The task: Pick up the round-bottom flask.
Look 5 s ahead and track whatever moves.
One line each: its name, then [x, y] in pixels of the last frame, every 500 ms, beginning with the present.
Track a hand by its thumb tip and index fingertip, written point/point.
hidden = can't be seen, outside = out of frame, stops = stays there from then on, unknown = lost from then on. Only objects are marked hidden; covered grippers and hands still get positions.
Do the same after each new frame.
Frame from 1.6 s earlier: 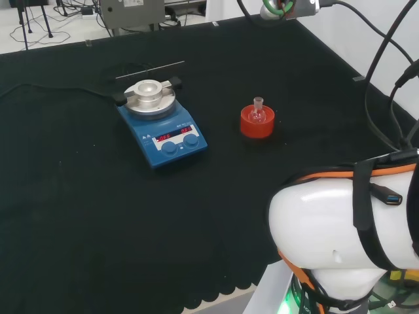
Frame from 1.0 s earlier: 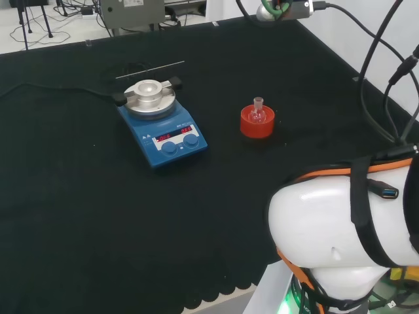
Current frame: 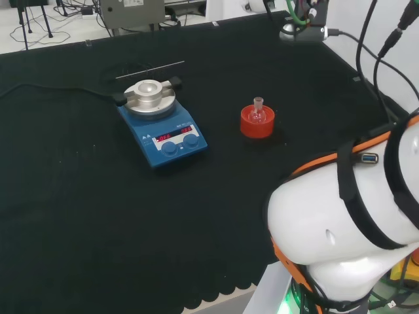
robot hand: [282, 33]/[247, 8] [281, 53]/[250, 28] [278, 78]/[250, 57] [276, 102]/[249, 86] [277, 110]/[251, 95] [278, 117]/[252, 104] [274, 125]/[249, 111] stops

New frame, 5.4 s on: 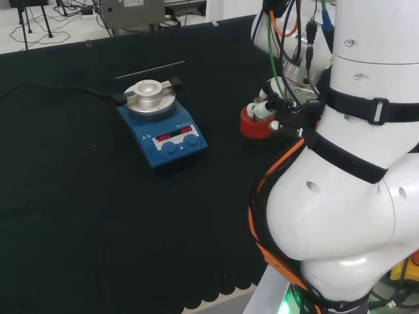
robot hand: [272, 126]/[251, 113] [270, 126]/[253, 111] [270, 126]/[255, 111] [270, 125]/[253, 113] [270, 124]/[250, 116] [266, 126]/[244, 118] [263, 128]/[241, 121] [260, 130]/[240, 122] [260, 131]/[240, 122] [259, 131]/[239, 122] [261, 126]/[241, 117]

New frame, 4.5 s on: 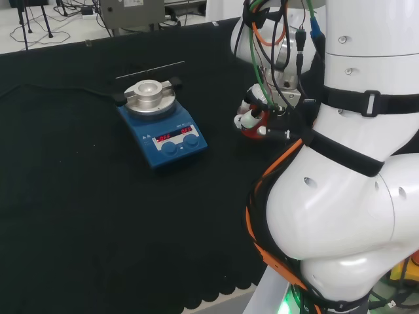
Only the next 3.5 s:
glass round-bottom flask: [251, 116] [252, 113] [252, 110] [253, 105] [250, 95] [241, 86] [231, 80] [225, 76]
robot hand: [259, 131]/[239, 122] [261, 126]/[241, 117] [263, 121]/[244, 112] [265, 115]/[245, 105] [263, 105]/[243, 94] [255, 95]/[235, 84] [246, 88]/[225, 78] [240, 84]/[219, 74]

